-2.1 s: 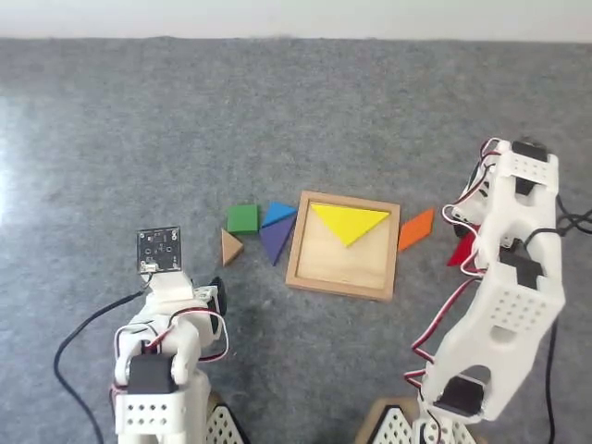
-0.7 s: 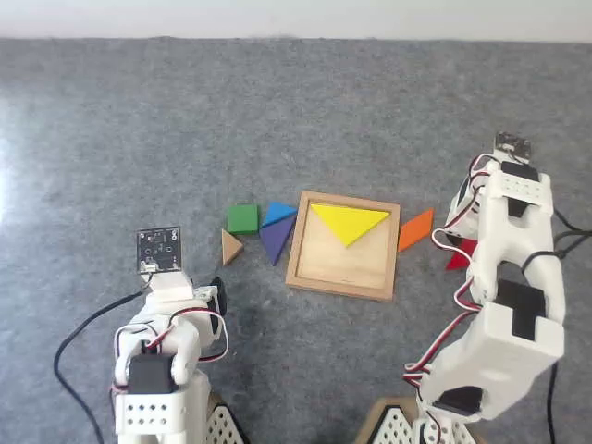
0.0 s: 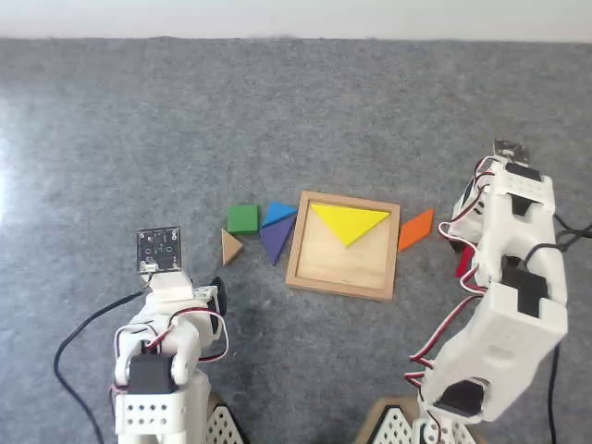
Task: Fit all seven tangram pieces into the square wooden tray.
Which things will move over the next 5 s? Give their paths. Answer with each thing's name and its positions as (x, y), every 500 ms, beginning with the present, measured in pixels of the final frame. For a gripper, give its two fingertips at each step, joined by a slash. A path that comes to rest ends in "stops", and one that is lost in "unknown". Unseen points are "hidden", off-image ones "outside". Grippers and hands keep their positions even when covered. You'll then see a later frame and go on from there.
red large triangle: (475, 242) (471, 240) (463, 226) (426, 217) (358, 233) (343, 223) (337, 232) (330, 239) (326, 238) (336, 240) (348, 242)
yellow large triangle: (350, 221) (350, 221) (350, 221) (350, 221) (350, 221) (350, 221) (350, 221) (350, 221) (353, 222) (358, 225) (363, 228)
right gripper: (461, 247)/(480, 253) (459, 244)/(475, 249) (453, 228)/(468, 231) (424, 217)/(438, 218) (357, 235)/(371, 231) (342, 225)/(356, 222) (331, 231)/(346, 231) (322, 237)/(337, 238) (317, 237)/(332, 238) (327, 234)/(342, 238) (337, 234)/(355, 238)

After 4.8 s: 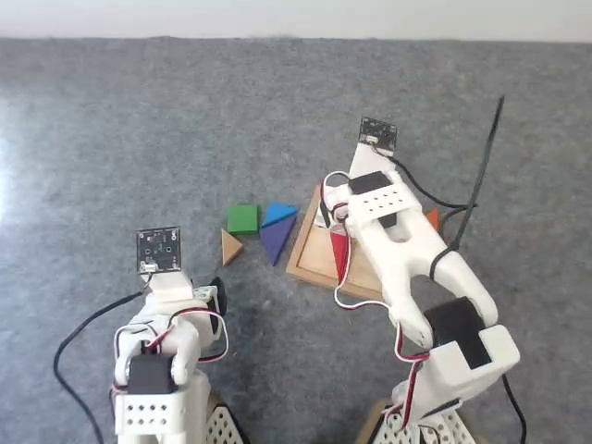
red large triangle: (347, 242) (343, 241) (314, 232) (313, 234) (313, 235) (313, 235) (313, 235) (313, 235) (322, 246) (328, 254) (329, 255)
right gripper: (338, 232)/(354, 237) (332, 233)/(351, 238) (309, 226)/(327, 229) (329, 227)/(351, 232) (350, 228)/(374, 235) (333, 215)/(354, 213) (364, 239)/(377, 233) (322, 237)/(333, 231) (308, 246)/(318, 241) (326, 245)/(336, 240) (353, 235)/(364, 230)

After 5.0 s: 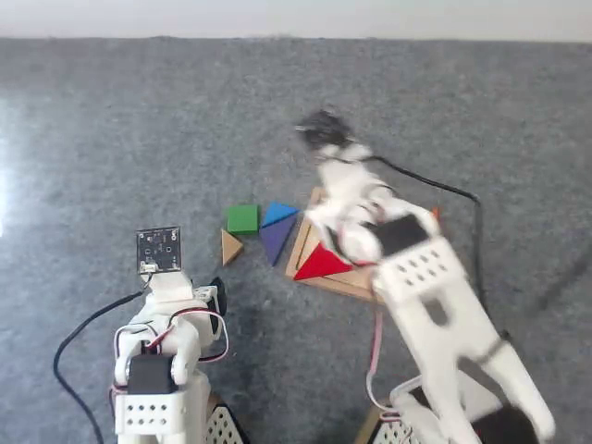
red large triangle: (329, 255) (329, 255) (329, 255) (329, 252) (329, 237) (329, 233) (329, 233) (326, 229) (324, 228) (323, 222) (322, 218)
square wooden tray: (348, 245) (348, 245) (348, 245) (348, 243) (348, 231) (350, 226) stops
yellow large triangle: (363, 230) (363, 230) (363, 230) (362, 224) (358, 202) (355, 198) stops
right gripper: (353, 235)/(364, 230) (371, 263)/(381, 259) (379, 271)/(389, 268) (369, 252)/(379, 250) (361, 228)/(371, 225) (358, 232)/(368, 229) (352, 259)/(362, 255) (344, 249)/(354, 244) (343, 245)/(353, 241) (345, 239)/(356, 235) (349, 237)/(359, 233)

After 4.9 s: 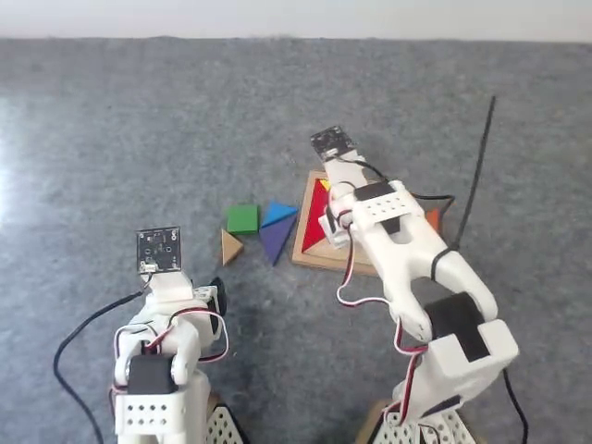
red large triangle: (322, 217) (322, 223) (317, 245) stops
square wooden tray: (349, 224) (349, 230) (344, 250) stops
yellow large triangle: (355, 196) (355, 203) (351, 223) stops
right gripper: (348, 233)/(358, 229) (353, 254)/(364, 250) (354, 268)/(364, 264) (416, 265)/(428, 264) (441, 259)/(454, 260) (440, 252)/(456, 255) (439, 245)/(458, 249) (425, 223)/(448, 227) (423, 218)/(448, 223) (430, 228)/(455, 233) (437, 237)/(462, 243)

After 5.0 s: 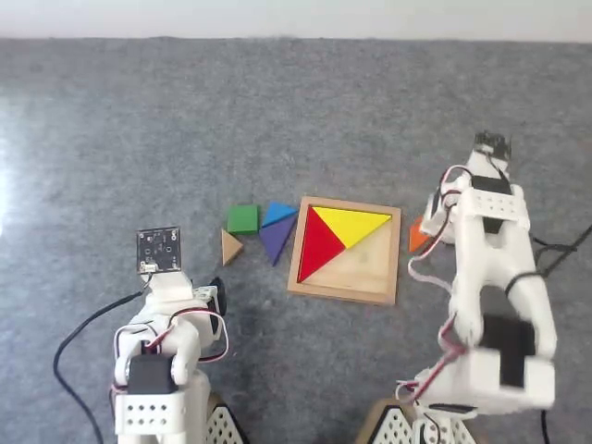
orange parallelogram: (423, 228) (423, 229) (426, 231) (427, 231) (434, 235) (443, 239) (450, 242) stops
right gripper: (437, 237)/(462, 243) (409, 230)/(436, 233) (412, 234)/(440, 238) (415, 225)/(443, 229) (424, 227)/(451, 232) (435, 234)/(462, 240) (443, 240)/(470, 248) (442, 241)/(470, 249) (436, 238)/(468, 247) stops

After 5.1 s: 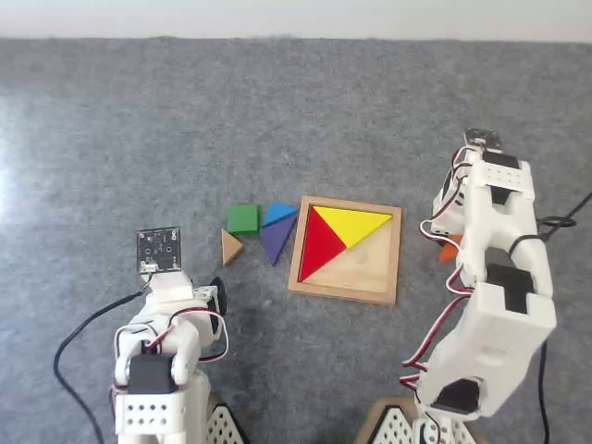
red large triangle: (317, 245) (317, 245) (317, 245) (319, 245) (327, 247) (330, 247) (330, 247) (330, 247) (333, 247) (346, 248) (346, 248)
orange parallelogram: (453, 241) (424, 242) (395, 244) (373, 246) (382, 248) (385, 249) (385, 249) (386, 249) (392, 247) (404, 241) (404, 241)
square wooden tray: (344, 250) (344, 250) (344, 250) (346, 250) (352, 250) (355, 251) (355, 251) (355, 251) (360, 250) (374, 248) (374, 248)
yellow large triangle: (351, 223) (351, 223) (351, 223) (352, 223) (357, 223) (359, 223) (359, 223) (359, 223) (361, 222) (369, 220) (369, 220)
right gripper: (438, 237)/(468, 246) (409, 240)/(439, 246) (380, 243)/(410, 245) (357, 246)/(388, 245) (360, 245)/(392, 243) (362, 234)/(394, 230) (354, 244)/(380, 238) (365, 256)/(383, 252) (381, 244)/(393, 241) (401, 236)/(413, 235) (431, 241)/(442, 240)

